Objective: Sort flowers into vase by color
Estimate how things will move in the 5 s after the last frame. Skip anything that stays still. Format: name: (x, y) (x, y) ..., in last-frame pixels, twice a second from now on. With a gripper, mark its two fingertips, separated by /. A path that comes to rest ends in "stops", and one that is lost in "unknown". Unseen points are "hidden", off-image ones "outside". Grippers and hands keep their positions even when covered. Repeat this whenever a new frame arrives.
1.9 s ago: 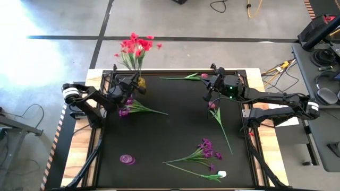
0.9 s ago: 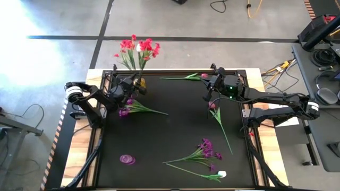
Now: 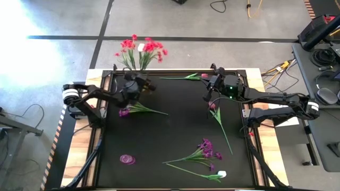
red flower bunch: (151, 57) (149, 57) (140, 62) (144, 64) (149, 66) stops
left gripper: (140, 74)/(148, 76) (141, 71)/(147, 75) (134, 73)/(140, 74) (132, 75)/(139, 76) (129, 76)/(138, 78) (128, 89)/(134, 90) (131, 109)/(135, 114) (168, 144)/(166, 152) (195, 169)/(191, 177) (197, 169)/(194, 175) (199, 169)/(197, 172)
right gripper: (200, 80)/(201, 77) (200, 80)/(201, 77) (200, 80)/(201, 77) (200, 80)/(201, 77) (200, 80)/(201, 77) (200, 82)/(201, 80) (200, 105)/(200, 103) (200, 112)/(200, 110) stops

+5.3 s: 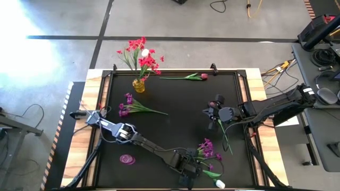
white tulip: (203, 172) (204, 171) (205, 170) (203, 167) (192, 156) (163, 128) (137, 103) (126, 89) (128, 78) (135, 74) (135, 74)
left gripper: (200, 169)/(199, 171) (200, 168)/(199, 170) (200, 167)/(199, 169) (197, 163)/(196, 165) (185, 152)/(184, 154) (156, 127)/(157, 129) (134, 99)/(136, 101) (128, 83)/(131, 84) (131, 71)/(133, 72) (137, 67)/(139, 69) (136, 67)/(138, 69)
right gripper: (202, 112)/(202, 110) (204, 110)/(204, 108) (206, 109)/(206, 107) (207, 107)/(208, 105) (207, 107)/(208, 105) (204, 106)/(205, 104) (198, 105)/(199, 103) (196, 102)/(197, 100) (198, 99)/(198, 97) stops

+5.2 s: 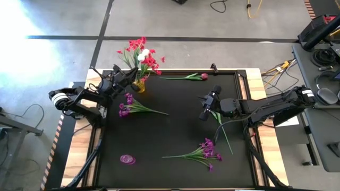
white tulip: (135, 73) (134, 74) (133, 80) (130, 82) (126, 84) (124, 85) (130, 78) (131, 75) (131, 72) (132, 68) (132, 68)
left gripper: (136, 67)/(138, 69) (135, 67)/(138, 69) (133, 71)/(137, 74) (131, 73)/(134, 76) (128, 76)/(131, 78) (127, 76)/(130, 79) (132, 66)/(135, 68) (130, 63)/(132, 66) (128, 60)/(130, 62) (127, 55)/(130, 58) (127, 54)/(129, 56)

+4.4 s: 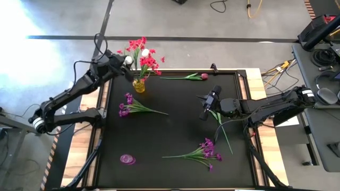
left gripper: (127, 56)/(130, 58) (127, 54)/(129, 57) (127, 53)/(129, 55) (128, 54)/(130, 57) (130, 61)/(132, 63) (129, 66)/(132, 69) (125, 64)/(129, 70) (118, 64)/(121, 71) (110, 65)/(113, 73) (124, 81)/(125, 84) (128, 87)/(129, 90)

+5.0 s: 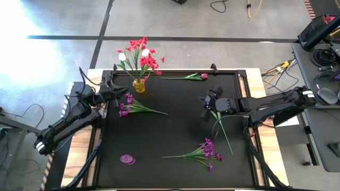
white tulip: (128, 70) (126, 72) (123, 73) stops
pink tulip: (220, 124) (220, 124) (220, 124) (220, 124) (220, 124) (220, 124) (220, 124) (220, 124) (212, 121) (189, 120) (159, 124)
left gripper: (128, 87)/(129, 90) (128, 88)/(129, 90) (129, 89)/(129, 91) (130, 89)/(130, 91) (132, 88)/(132, 90) stops
right gripper: (198, 100)/(199, 97) (204, 107)/(208, 104) (211, 115)/(216, 112) (215, 120)/(222, 117) (216, 120)/(222, 117) (217, 119)/(220, 118) (218, 120)/(220, 118) (218, 120)/(220, 119) (209, 119)/(211, 118) (187, 119)/(188, 117) (158, 123)/(158, 121)

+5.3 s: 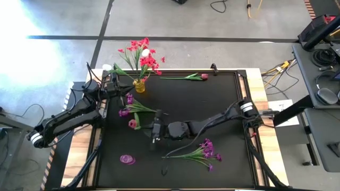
pink tulip: (141, 129) (129, 138) (121, 149) (118, 152) (120, 148) (122, 143) (123, 138) stops
left gripper: (134, 85)/(134, 88) (134, 85)/(134, 88) (134, 84)/(134, 86) (134, 83)/(135, 85) (135, 83)/(135, 86) (135, 84)/(135, 86) (135, 84)/(135, 86) (135, 84)/(135, 86) (134, 83)/(135, 85) (130, 78)/(131, 80) (127, 75)/(128, 77)
right gripper: (141, 128)/(141, 126) (128, 138)/(128, 136) (121, 149)/(121, 146) (119, 152)/(118, 150) (121, 151)/(121, 147) (124, 148)/(124, 142) (129, 145)/(129, 137) (140, 138)/(140, 129) (154, 131)/(153, 122) (175, 122)/(176, 113) (188, 116)/(189, 108)

